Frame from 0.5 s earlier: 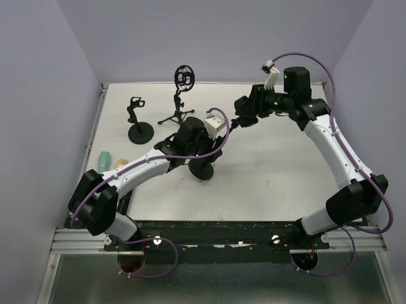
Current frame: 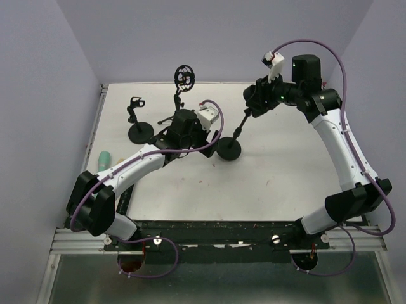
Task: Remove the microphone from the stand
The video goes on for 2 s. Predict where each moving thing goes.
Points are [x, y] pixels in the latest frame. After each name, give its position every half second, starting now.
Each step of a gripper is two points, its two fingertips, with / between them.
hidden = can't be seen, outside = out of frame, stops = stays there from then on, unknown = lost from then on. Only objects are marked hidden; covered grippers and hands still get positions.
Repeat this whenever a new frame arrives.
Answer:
black microphone stand with round base: [237, 132] [249, 127] stops
robot's left gripper: [203, 134]/[218, 147] [200, 134]/[216, 146] [199, 137]/[214, 149] [198, 139]/[213, 151] [190, 108]/[207, 121]
robot's right gripper: [247, 103]/[254, 97] [250, 98]/[258, 91] [249, 101]/[256, 94] [245, 117]/[256, 108] [259, 96]/[279, 90]

